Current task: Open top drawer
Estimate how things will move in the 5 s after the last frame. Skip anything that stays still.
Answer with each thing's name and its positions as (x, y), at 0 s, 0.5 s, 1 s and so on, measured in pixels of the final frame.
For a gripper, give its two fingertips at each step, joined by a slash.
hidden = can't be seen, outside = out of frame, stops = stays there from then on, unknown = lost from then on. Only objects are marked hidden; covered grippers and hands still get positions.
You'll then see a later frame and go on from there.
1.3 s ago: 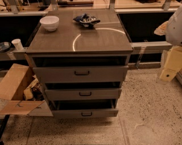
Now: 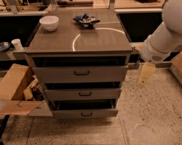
gray drawer with black handle: (81, 70) (81, 70) (81, 70) (81, 70) (81, 70) (81, 70) (81, 70) (81, 71) (80, 73) (80, 74) (80, 75)
gripper with yellow fingers: (141, 86)/(135, 48) (135, 89)/(131, 54) (127, 91)/(123, 58) (119, 93)/(114, 61) (114, 92)/(108, 62) (109, 91)/(104, 62) (105, 89)/(102, 64) (104, 83)/(102, 72) (104, 81)/(102, 75) (104, 81)/(102, 77) (104, 83)/(102, 74)

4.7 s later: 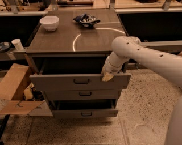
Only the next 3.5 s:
gray drawer with black handle: (80, 75) (80, 75) (80, 75) (80, 75) (80, 76) (80, 76) (80, 80) (79, 86)
gripper with yellow fingers: (104, 81)/(102, 77) (105, 84)/(102, 72) (106, 88)/(103, 67) (108, 92)/(102, 65) (110, 97)/(100, 69) (111, 100)/(101, 73) (112, 100)/(104, 82) (113, 100)/(109, 92)

